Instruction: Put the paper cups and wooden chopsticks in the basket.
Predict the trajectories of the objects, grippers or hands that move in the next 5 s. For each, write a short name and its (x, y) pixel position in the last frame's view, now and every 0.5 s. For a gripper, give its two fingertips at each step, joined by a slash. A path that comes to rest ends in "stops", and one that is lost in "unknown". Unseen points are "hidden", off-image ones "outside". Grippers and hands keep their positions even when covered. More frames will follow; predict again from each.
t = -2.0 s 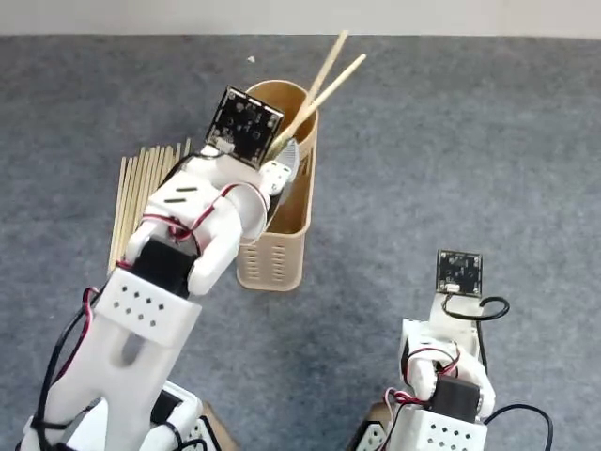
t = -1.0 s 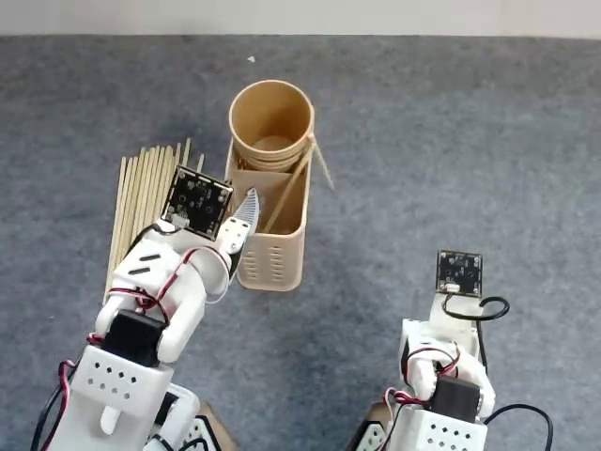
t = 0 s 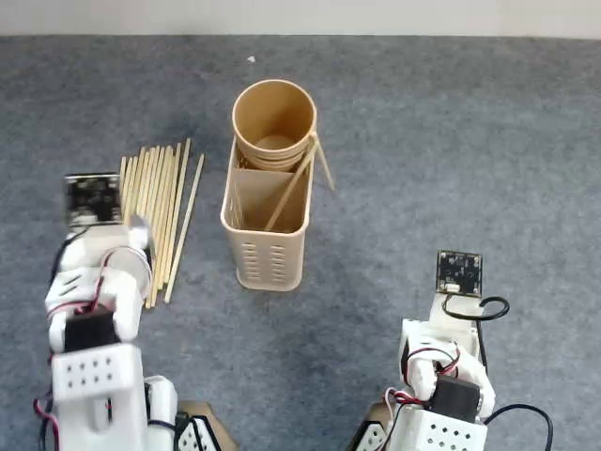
wooden chopstick: (185, 228) (185, 228) (185, 228) (181, 220) (176, 212) (176, 187) (180, 137) (185, 86) (244, 110) (298, 104) (301, 145)
wooden chopstick: (177, 210) (177, 210) (177, 210) (175, 206) (172, 202) (171, 180) (173, 133) (175, 86) (69, 193) stops
wooden chopstick: (170, 216) (170, 216) (170, 216) (169, 211) (169, 207) (167, 203) (165, 201) (163, 198) hidden (163, 198) (163, 198)
wooden chopstick: (163, 229) (163, 229) (163, 229) (163, 225) (163, 221) (161, 220) (155, 224) (149, 228) hidden (149, 228) hidden
wooden chopstick: (160, 220) (160, 220) (160, 220) (160, 215) (161, 210) (161, 205) (160, 202) (159, 198) hidden (159, 198) (159, 198)
left gripper: (108, 221)/(138, 218) (150, 249)/(177, 254) (170, 247)/(196, 252) (167, 239)/(187, 242) (165, 230)/(178, 233) (163, 210)/(173, 211) (163, 170)/(173, 171) (163, 130)/(173, 132) (238, 108)/(250, 108) (286, 117)/(297, 120) (229, 130)/(250, 130)

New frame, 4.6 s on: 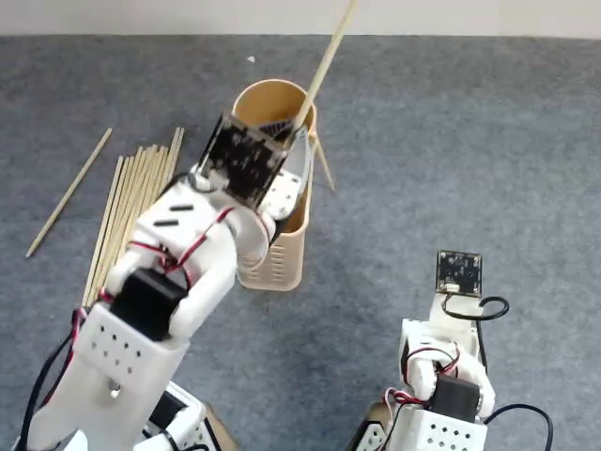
wooden chopstick: (308, 101) (300, 156) (295, 189) stops
wooden chopstick: (163, 198) (163, 198) (163, 198) (163, 198) (163, 198) (165, 198) (166, 198) (167, 198) (170, 196) (171, 194) (144, 92)
wooden chopstick: (149, 228) hidden (149, 228) (149, 228) (149, 228) (150, 228) (152, 228) (154, 228) (159, 226) (161, 224) (137, 124)
wooden chopstick: (159, 198) (159, 198) (159, 198) (159, 198) (159, 198) (159, 198) (161, 198) (162, 198) (165, 198) (166, 195) (140, 117)
wooden chopstick: (146, 221) hidden hidden (146, 221) (146, 221) (146, 221) (146, 221) (148, 220) (153, 219) (156, 218) (160, 218)
wooden chopstick: (138, 233) hidden hidden (138, 233) (138, 233) (138, 233) (138, 233) (138, 233) hidden hidden (151, 230)
left gripper: (293, 122)/(303, 126) (213, 132)/(237, 131) (108, 159)/(142, 153) (91, 241)/(120, 242) (139, 238)/(164, 247) (146, 227)/(171, 235) (137, 220)/(162, 227) (141, 214)/(163, 221) (150, 220)/(164, 225) (153, 220)/(161, 224) (129, 150)/(138, 153)

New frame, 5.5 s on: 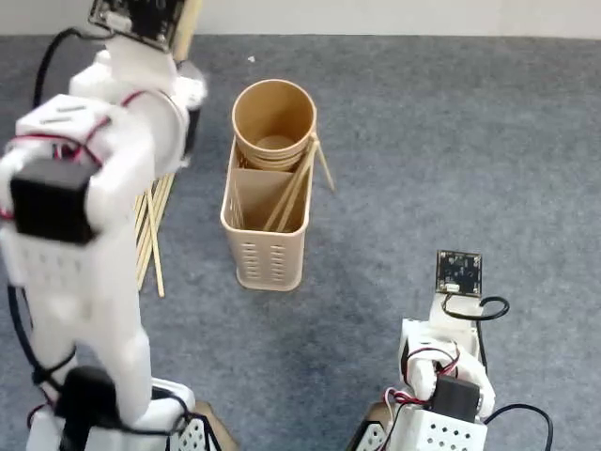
wooden chopstick: (177, 58) (195, 100) (256, 100) (278, 100) (284, 121) (291, 190) stops
wooden chopstick: (174, 85) (193, 128) (256, 111) (277, 106) (284, 126) (295, 195) stops
wooden chopstick: (153, 222) (166, 221) (168, 221) (168, 221) (168, 221) (168, 221) (168, 221) (165, 220) (162, 219) (156, 211) (159, 166)
wooden chopstick: (160, 218) (160, 218) (160, 218) (160, 218) (160, 218) (160, 218) (160, 218) (160, 218) (160, 218) (157, 208) (159, 162)
left gripper: (169, 75)/(184, 68) (182, 144)/(196, 146) (246, 117)/(258, 120) (266, 114)/(277, 117) (265, 125)/(280, 130) (224, 150)/(251, 155) (100, 201)/(130, 199) (120, 209)/(144, 210) (140, 218)/(158, 220) (152, 214)/(162, 218) (152, 174)/(162, 177)

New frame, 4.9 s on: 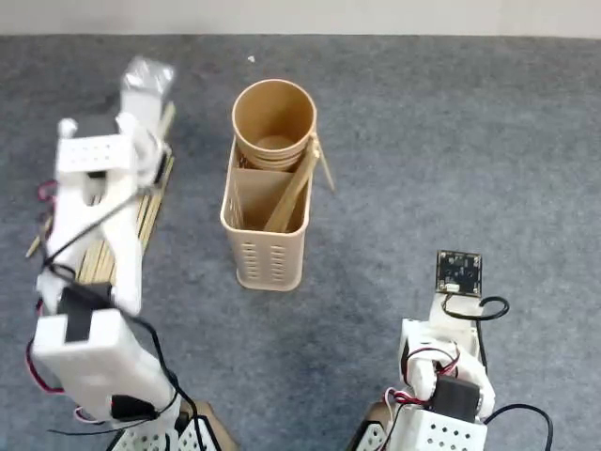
wooden chopstick: (150, 179) (193, 117) (235, 92) (291, 103) (297, 209) (297, 206) stops
wooden chopstick: (150, 175) (194, 111) (236, 86) (293, 99) (286, 186) stops
left gripper: (146, 180)/(155, 183) (177, 148)/(191, 150) (224, 105)/(238, 109) (280, 113)/(291, 116) (266, 118)/(294, 122) (215, 155)/(242, 160) (164, 192)/(190, 198) (139, 218)/(164, 225) (134, 217)/(159, 224) (134, 214)/(157, 221) (134, 212)/(157, 220)

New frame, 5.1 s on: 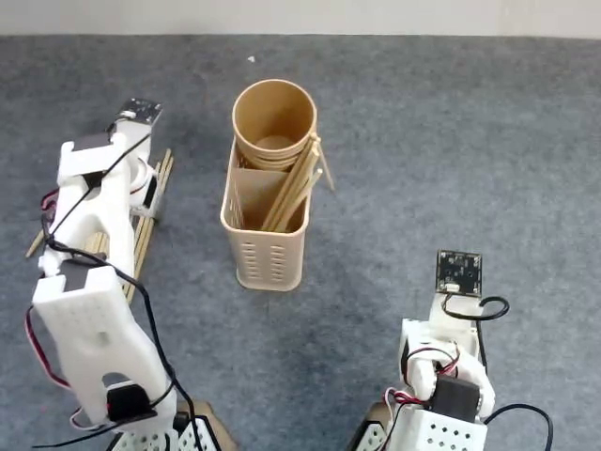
wooden chopstick: (147, 222) (147, 222) (147, 222) (149, 222) (156, 211) (154, 160) (152, 108) (251, 89) (254, 108) (249, 158) (247, 179)
wooden chopstick: (149, 230) (149, 230) (149, 230) (151, 230) (155, 220) (153, 173) (150, 127) (251, 103) (253, 117) (243, 168) (239, 188)
left gripper: (133, 212)/(157, 220) (133, 211)/(157, 219) (152, 211)/(177, 219) (150, 212)/(174, 220) (152, 201)/(172, 208) (150, 163)/(166, 167) (147, 125)/(160, 127) (246, 101)/(260, 103) (246, 130)/(262, 128) (115, 114)/(144, 102) (92, 185)/(122, 181)

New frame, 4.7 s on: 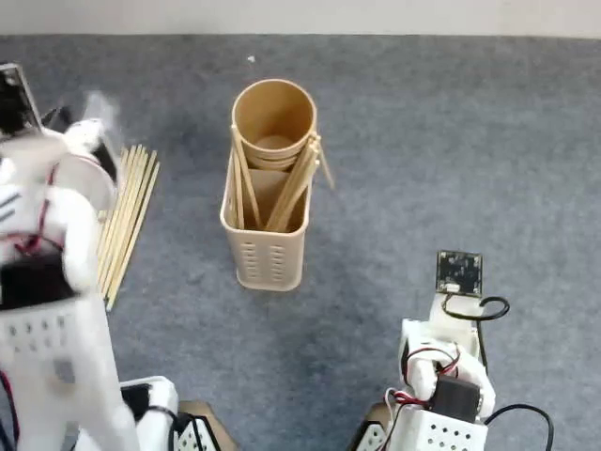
wooden chopstick: (135, 236) (135, 236) hidden (128, 230) (131, 230) (134, 229) (138, 229) (141, 212) (140, 149) (188, 122) (267, 99)
wooden chopstick: (132, 225) (132, 225) hidden (125, 222) (127, 222) (130, 223) (134, 224) (137, 213) (136, 153) (183, 128) (264, 101)
left gripper: (62, 107)/(97, 92) (113, 237)/(139, 241) (124, 231)/(150, 235) (113, 222)/(139, 226) (111, 225)/(136, 230) (117, 233)/(141, 238) (124, 236)/(145, 241) (131, 223)/(140, 227) (127, 182)/(137, 185) (174, 163)/(187, 166) (258, 116)/(271, 120)

